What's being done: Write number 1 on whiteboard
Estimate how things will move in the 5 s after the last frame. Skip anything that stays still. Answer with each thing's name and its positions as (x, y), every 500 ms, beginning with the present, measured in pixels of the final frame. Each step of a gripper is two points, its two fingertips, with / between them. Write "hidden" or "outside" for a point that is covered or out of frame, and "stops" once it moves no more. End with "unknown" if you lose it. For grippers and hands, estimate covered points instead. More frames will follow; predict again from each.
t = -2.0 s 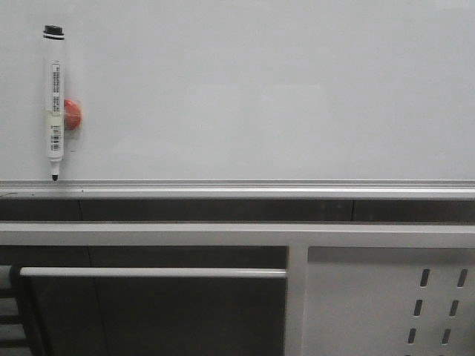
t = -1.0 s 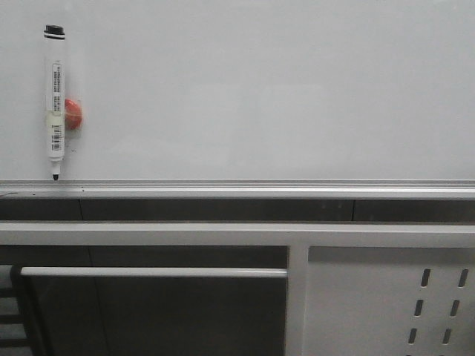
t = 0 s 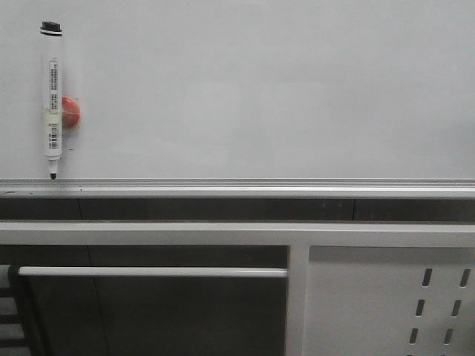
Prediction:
white marker with red magnet: (56, 103) (56, 103) (56, 103) (56, 103) (62, 102) (63, 102) (62, 103) (75, 96) (104, 81) (136, 63) (179, 38)
robot's left gripper: outside outside (7, 31)/(38, 37) (22, 110)/(56, 117) (20, 136)/(55, 140) (44, 133)/(78, 141) (52, 153)/(84, 161) (60, 152)/(69, 154) (58, 106)/(67, 109) (148, 145)/(153, 154) (213, 96)/(217, 108)

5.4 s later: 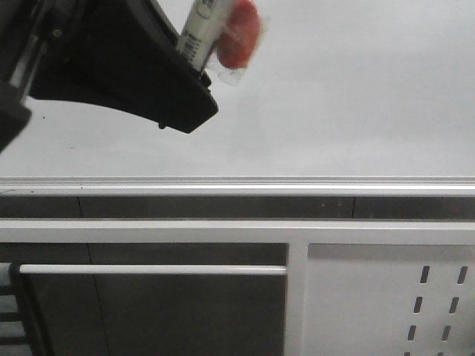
white marker with red magnet: (214, 19) (211, 23) (211, 24) (209, 43) (281, 26) (353, 9) (419, 12) (386, 11) (234, 3) (212, 3) (217, 1)
robot's left gripper: (231, 89)/(235, 101) (229, 96)/(232, 108) (228, 97)/(232, 109) (213, 125)/(216, 137) outside outside stops

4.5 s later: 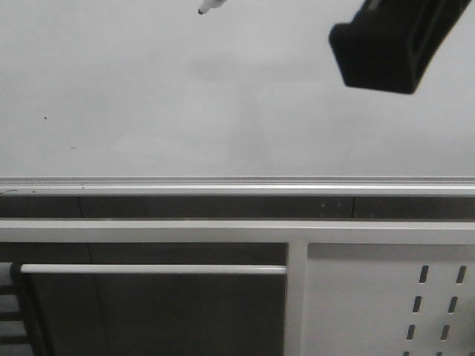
white marker with red magnet: (212, 3) (217, 1) (248, 4) (279, 7) (290, 15) (290, 61) (281, 114) (219, 52) (124, 19) (53, 20) (6, 12)
robot's left gripper: outside outside outside outside outside outside outside outside outside (16, 31)/(3, 56) (23, 48)/(12, 77)
robot's right gripper: outside outside outside outside outside (380, 28)/(392, 16) (345, 114)/(355, 102) (325, 4)/outside outside outside outside

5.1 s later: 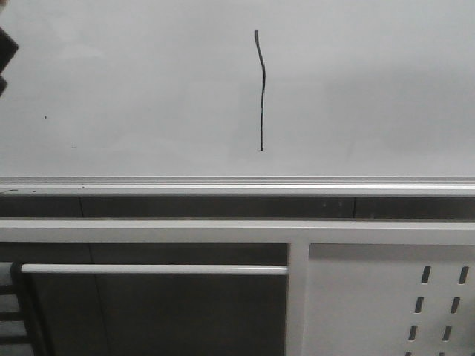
white marker with red magnet: (1, 4) (10, 7) (12, 15) (12, 17) (12, 18) (12, 18) (13, 19) (30, 22) (31, 25) (28, 27) (26, 29)
robot's left gripper: (25, 46)/(15, 73) outside/(14, 4) (6, 13)/outside outside outside (1, 16)/outside (4, 7)/outside outside (17, 2)/(5, 12) (13, 21)/outside (5, 31)/outside

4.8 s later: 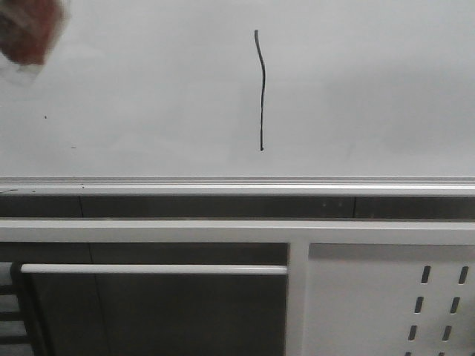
white marker with red magnet: (25, 28) (26, 29) (29, 26) (40, 12) (45, 15) hidden (117, 19) (135, 28) (153, 32) (159, 34) (154, 34)
robot's left gripper: (9, 26)/outside (2, 34)/outside (5, 30)/outside outside outside outside (128, 26)/(138, 24) (143, 62)/(152, 62) (162, 60)/(172, 59) (186, 86)/(195, 86) (169, 73)/(178, 72)

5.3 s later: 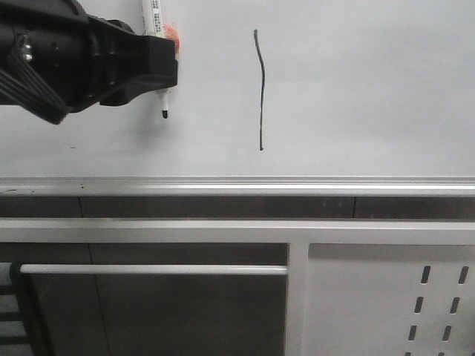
white marker with red magnet: (157, 33) (155, 38) (152, 44) (149, 49) (151, 50) stops
robot's left gripper: (171, 71)/(180, 71) (167, 88)/(176, 87) (158, 89)/(167, 88) (160, 89)/(168, 88) (151, 91)/(172, 88) (129, 53)/(165, 45) outside stops

